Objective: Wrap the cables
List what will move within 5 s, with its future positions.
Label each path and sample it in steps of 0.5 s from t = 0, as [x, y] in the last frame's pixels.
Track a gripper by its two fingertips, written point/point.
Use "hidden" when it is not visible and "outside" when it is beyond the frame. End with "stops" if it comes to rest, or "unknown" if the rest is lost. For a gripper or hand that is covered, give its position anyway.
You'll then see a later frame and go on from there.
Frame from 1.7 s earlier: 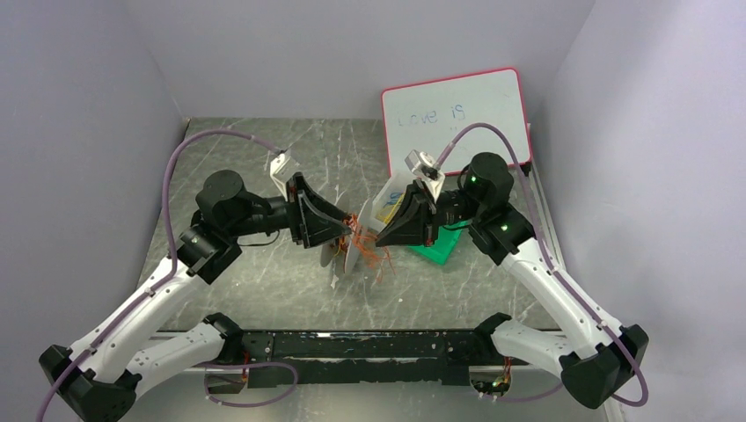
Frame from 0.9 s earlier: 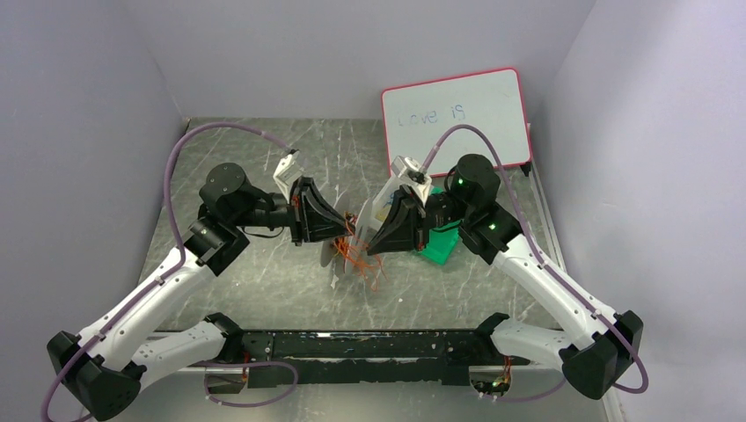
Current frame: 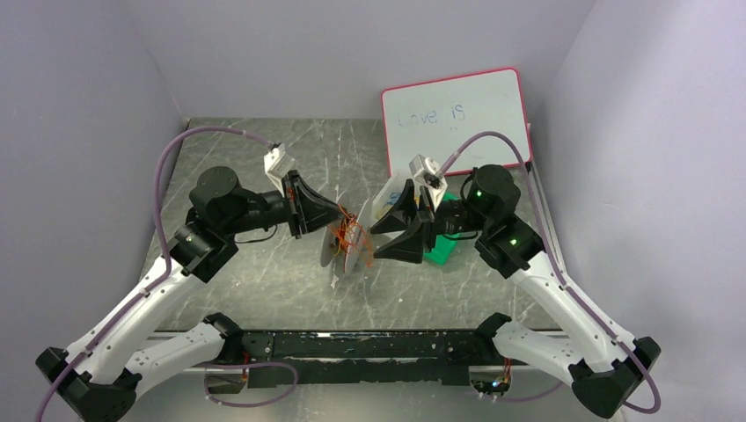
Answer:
thin orange cable: [351, 235] [345, 231] [339, 230] [336, 229] [329, 214] [323, 217] [319, 229] [316, 239] [317, 238] [320, 232] [321, 222]
robot's left gripper: [345, 211]/[345, 212] [339, 202]/[340, 202] [339, 203]/[339, 203] [335, 198]/[335, 199] [318, 185]/[318, 185] [311, 190]/[311, 190] [310, 192]/[311, 192] [311, 193]/[312, 194] [313, 194]/[314, 195] [314, 195]/[314, 195] [290, 181]/[291, 181]
robot's right gripper: [373, 253]/[369, 231] [348, 254]/[344, 234] [329, 233]/[333, 215] [319, 251]/[326, 235] [342, 262]/[352, 246] [355, 257]/[362, 236] [347, 238]/[354, 220] [329, 234]/[334, 218] [327, 230]/[333, 215] [328, 223]/[328, 223] [350, 231]/[350, 231]

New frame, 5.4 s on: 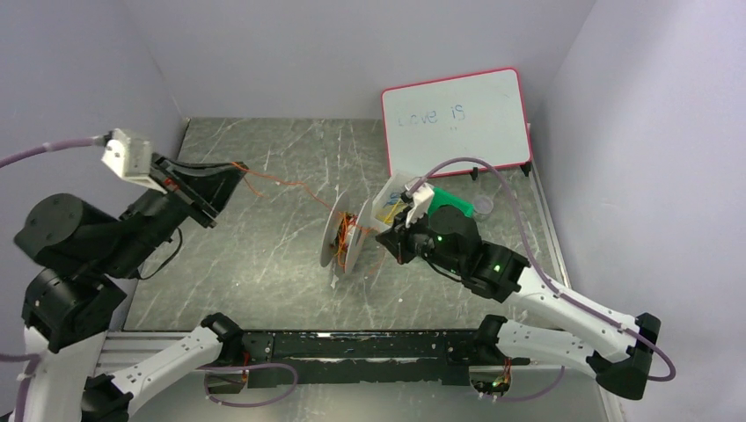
thin orange cable: [322, 212] [299, 219] [278, 221] [284, 235] [297, 251] [304, 258] [312, 263] [317, 265] [317, 265] [317, 264] [323, 264]
robot's left gripper: [247, 164]/[247, 164] [183, 154]/[184, 154] [124, 158]/[125, 158] [141, 163]/[142, 163] [222, 161]/[223, 162] [268, 185]/[268, 185] [289, 203]/[290, 204] [304, 211]/[304, 212] [304, 211]/[305, 211] [303, 213]/[304, 214] [291, 205]/[307, 220]
robot's right gripper: [378, 235]/[378, 235] [410, 252]/[410, 252] [436, 278]/[436, 278] [436, 280]/[445, 284] [408, 262]/[429, 265] [370, 261]/[386, 245] [328, 248]/[334, 224] [300, 228]/[306, 211] [296, 230]/[300, 220] [296, 229]/[296, 229] [313, 224]/[313, 224]

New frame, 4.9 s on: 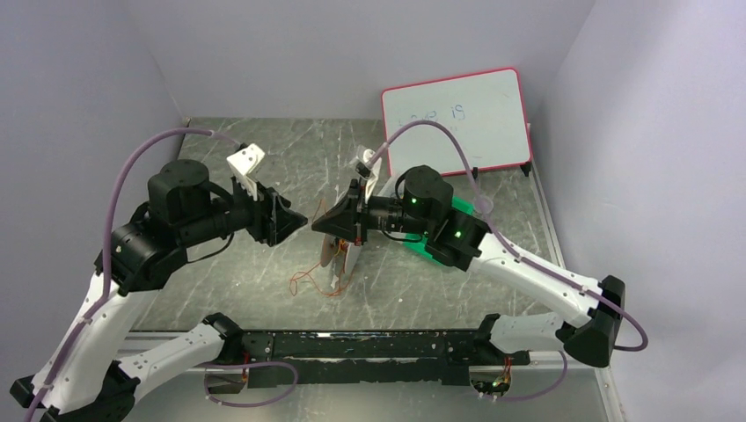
thin orange cable: [323, 263] [328, 266] [333, 270] [335, 272] [338, 274] [345, 285] [351, 295] [351, 294] [349, 293] [345, 290] [340, 287]
robot's left gripper: [292, 205]/[307, 220] [310, 217]/[322, 232] [332, 231]/[332, 246] [334, 248]/[333, 253] [332, 252]/[332, 253] [319, 245]/[319, 246] [314, 243]/[315, 244] [303, 213]/[315, 225] [301, 212]/[319, 221] [308, 210]/[326, 219] [316, 209]/[333, 219]
robot's right gripper: [312, 225]/[312, 225] [335, 227]/[335, 227] [332, 243]/[332, 243] [332, 249]/[332, 249] [334, 253]/[334, 253] [354, 271]/[354, 271] [370, 267]/[370, 267] [365, 251]/[365, 251] [351, 250]/[351, 250] [346, 236]/[346, 236] [342, 231]/[342, 231]

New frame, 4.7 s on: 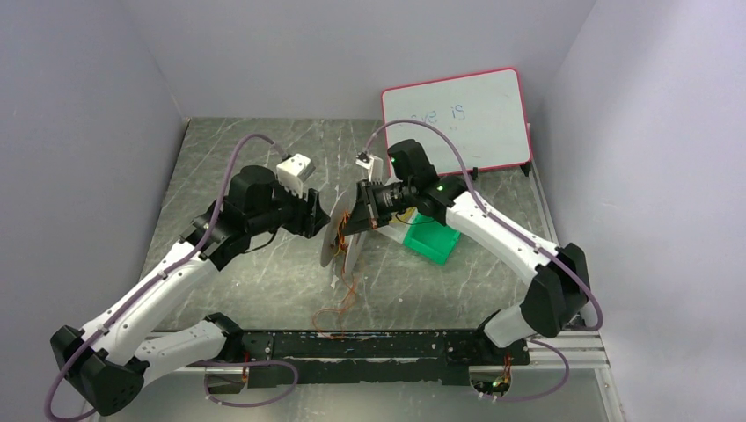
white cable spool: [345, 233] [345, 233] [345, 233] [345, 233] [344, 232] [344, 235] [339, 243] [334, 249] [329, 246] [324, 238] [325, 233]
robot's left gripper: [312, 209]/[329, 219] [319, 209]/[336, 219] [324, 218]/[339, 228] [326, 222]/[338, 229] [328, 226]/[334, 229] [328, 227]/[328, 227] [323, 233]/[324, 233] [318, 236]/[319, 236] [315, 227]/[316, 228] [312, 220]/[313, 220] [313, 217]/[314, 217]
robot's right gripper: [344, 232]/[344, 232] [337, 229]/[337, 229] [334, 230]/[334, 230] [334, 233]/[334, 233] [331, 231]/[331, 231] [330, 232]/[330, 232] [333, 221]/[334, 222] [358, 209]/[359, 209] [375, 214]/[379, 213] [366, 247]/[374, 240] [334, 273]/[341, 264]

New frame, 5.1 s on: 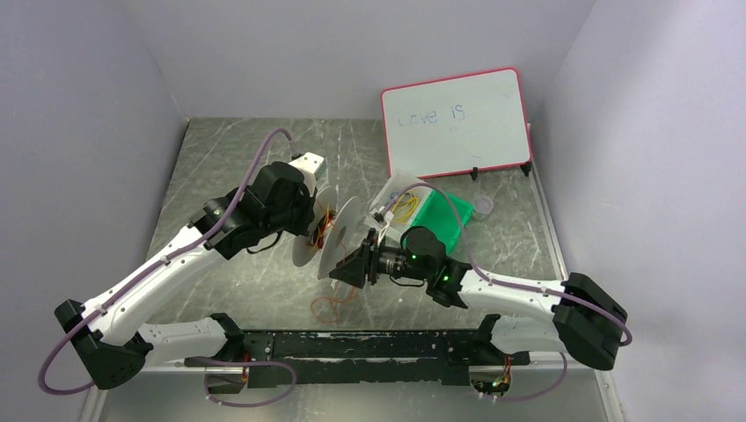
white cable spool: [325, 232] [325, 232] [321, 243] [329, 253] [340, 247] [346, 235] [341, 221] [340, 209] [339, 198] [338, 190] [333, 203]
thin orange cable: [333, 277] [334, 273] [351, 241] [361, 236] [361, 240] [360, 240] [350, 243] [344, 242] [339, 240] [333, 242] [327, 250]
robot's left gripper: [312, 217]/[313, 217] [312, 217]/[313, 217] [307, 223]/[308, 223] [313, 236]/[314, 237] [322, 229]/[322, 230] [325, 217]/[325, 217] [321, 190]/[322, 190] [325, 170]/[326, 170] [318, 167]/[319, 168] [314, 168]/[315, 168] [313, 181]/[314, 181]
robot's right gripper: [330, 273]/[336, 266] [340, 259]/[340, 259] [377, 213]/[377, 213] [396, 208]/[396, 208] [383, 240]/[384, 240] [370, 248]/[373, 246] [360, 267]/[362, 266] [344, 287]/[345, 285] [336, 292]/[337, 292] [322, 298]/[322, 298] [315, 285]/[316, 283]

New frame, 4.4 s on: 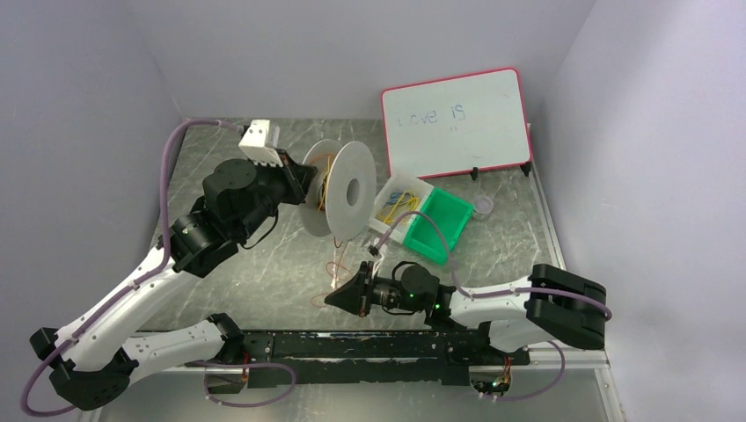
white cable spool: [338, 189] [334, 201] [330, 214] [326, 226] [323, 239] [319, 252] [313, 241] [307, 225] stops
thin orange cable: [333, 241] [328, 249] [323, 257] [318, 265] [318, 276] [317, 287] [317, 286] [314, 279] stops
robot's left gripper: [314, 168]/[315, 168] [313, 179]/[314, 179] [313, 194]/[314, 194] [311, 205]/[312, 205] [311, 219]/[312, 219] [312, 231]/[313, 231] [304, 217]/[305, 218] [293, 201]/[294, 201] stops
robot's right gripper: [325, 299]/[326, 298] [315, 287]/[316, 286] [309, 256]/[312, 252] [311, 215]/[317, 209] [325, 188]/[334, 183] [346, 185]/[356, 180] [358, 239]/[368, 232] [355, 296]/[366, 290] [357, 321]/[369, 319] [349, 317]/[358, 316] [354, 311]/[354, 311]

